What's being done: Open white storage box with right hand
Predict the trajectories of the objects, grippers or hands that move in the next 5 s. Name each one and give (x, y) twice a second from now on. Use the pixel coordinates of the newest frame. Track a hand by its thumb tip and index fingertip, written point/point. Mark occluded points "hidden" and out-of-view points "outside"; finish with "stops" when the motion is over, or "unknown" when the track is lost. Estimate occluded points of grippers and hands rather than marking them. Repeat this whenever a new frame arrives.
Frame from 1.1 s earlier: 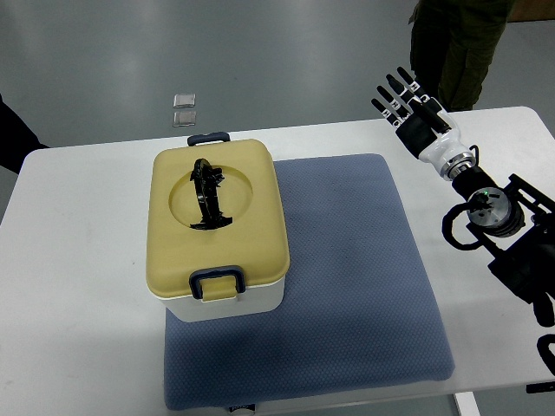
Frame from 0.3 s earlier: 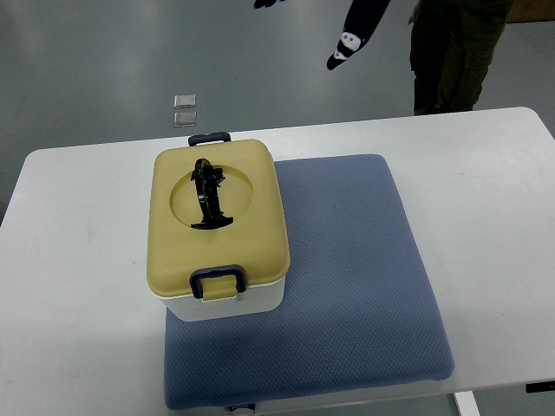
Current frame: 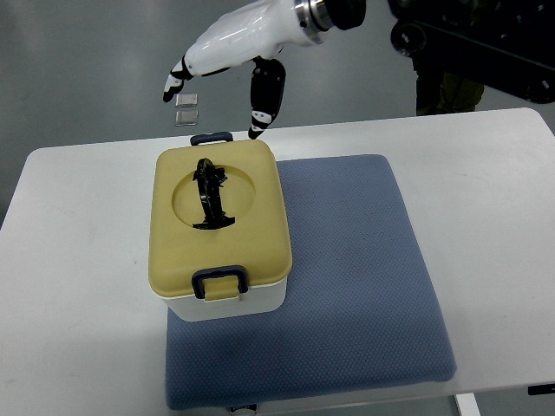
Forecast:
yellow box lid with black handle: (217, 216) (217, 216) (217, 216) (211, 211) (183, 185) (354, 75) (389, 145) (384, 207) (363, 228) (357, 236) (357, 236)
white and black robot hand: (251, 137)/(166, 100) (230, 193)/(146, 167) (232, 200)/(158, 179) (224, 191)/(180, 183) (206, 147)/(182, 139) (349, 25)/(328, 23) (410, 122)/(390, 113) (409, 180)/(393, 176) (382, 205)/(351, 198) (386, 167)/(346, 151) (424, 55)/(393, 29)

